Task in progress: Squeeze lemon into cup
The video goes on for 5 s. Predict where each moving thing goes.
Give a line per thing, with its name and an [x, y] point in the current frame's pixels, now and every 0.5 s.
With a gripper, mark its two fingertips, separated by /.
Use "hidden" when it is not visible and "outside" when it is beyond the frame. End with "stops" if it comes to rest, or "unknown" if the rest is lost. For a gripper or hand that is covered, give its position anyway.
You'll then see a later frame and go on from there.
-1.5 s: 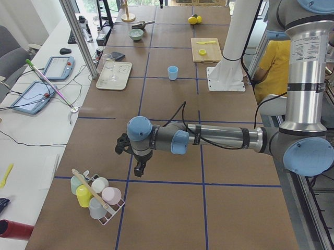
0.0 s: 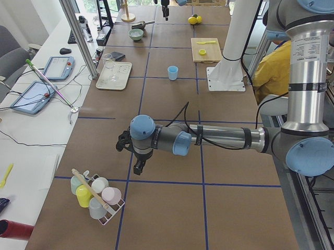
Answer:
yellow lemon slice: [202, 52] [202, 52] [202, 52] [202, 52] [202, 52] [202, 52] [202, 52] [202, 52] [202, 52] [199, 51] [194, 51]
robot's right gripper: [166, 21]/[164, 18] [180, 30]/[177, 27] [199, 45]/[196, 41] [204, 50]/[202, 45] [204, 54]/[201, 49] [202, 55]/[200, 49] [202, 55]/[200, 50] [201, 54]/[199, 50] [200, 51]/[199, 49] [199, 50]/[198, 47] [194, 50]/[194, 48]

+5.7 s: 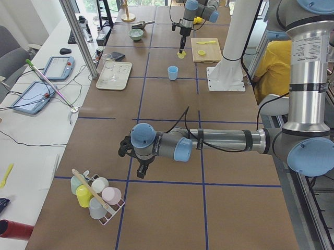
yellow lemon slice: [181, 54] [177, 59] [173, 63] hidden hidden hidden hidden hidden hidden hidden hidden
robot's left gripper: [144, 173]/[151, 156] [145, 173]/[152, 156] [145, 173]/[152, 156] [145, 173]/[152, 156] [144, 173]/[151, 156] [142, 166]/[150, 150] [148, 151]/[152, 136] [155, 143]/[157, 130] [157, 143]/[159, 131] [157, 142]/[159, 135] [157, 137]/[158, 133]
robot's right gripper: [180, 54]/[180, 52] [170, 61]/[171, 59] [169, 64]/[169, 62] [169, 67]/[170, 64] [171, 68]/[172, 64] [170, 64]/[171, 60] [164, 47]/[165, 43] [162, 40]/[164, 36] stops

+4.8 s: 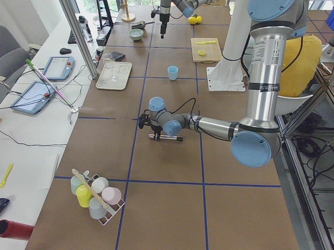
metal muddler with black tip: [165, 137] [169, 114] [170, 93] [169, 72] [167, 52] [168, 54] [169, 57] [169, 60] [169, 62] [169, 64] [169, 65]
robot's left gripper: [158, 140]/[158, 136] [157, 120]/[158, 116] [164, 81]/[166, 78] [159, 50]/[162, 47] [160, 45]/[162, 42] [164, 52]/[165, 49] [164, 54]/[165, 51] [164, 56]/[165, 53] [164, 61]/[165, 58] stops
robot's right gripper: [162, 39]/[164, 35] [162, 39]/[164, 35] [161, 38]/[163, 34] [160, 36]/[162, 32] [160, 33]/[162, 29] stops

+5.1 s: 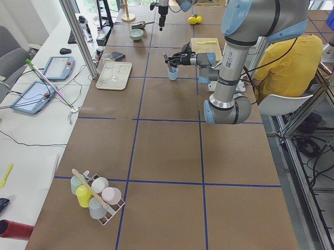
metal muddler with black tip: [169, 65] [168, 55] [164, 54] [154, 69] [143, 84] [142, 103] [144, 120] [151, 126] [158, 132] [161, 136] [161, 139]
robot's left gripper: [165, 62]/[166, 59] [167, 48]/[168, 46] [159, 45]/[161, 43] [148, 60]/[151, 59] [137, 77]/[140, 77] [131, 101]/[134, 99] [136, 122]/[138, 120] [145, 135]/[147, 132] [152, 136]/[153, 133] [153, 141]/[154, 138] [154, 143]/[154, 139]

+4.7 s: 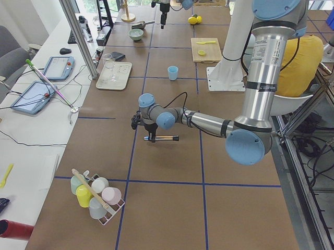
robot's left gripper: [154, 142]/[154, 138] [153, 143]/[153, 139] [152, 143]/[153, 140] [152, 145]/[153, 140] [150, 144]/[151, 136] [133, 138]/[138, 125] [132, 155]/[140, 140] [136, 177]/[143, 159] [141, 184]/[146, 164] [147, 181]/[152, 162] [156, 178]/[160, 160]
robot's right gripper: [162, 30]/[163, 26] [162, 30]/[163, 26] [162, 30]/[163, 26] [162, 30]/[163, 26] [162, 30]/[164, 26] [160, 25]/[162, 21] [157, 15]/[157, 10] [158, 8]/[157, 3] [160, 6]/[159, 1] [161, 7]/[161, 3] [162, 8]/[161, 3]

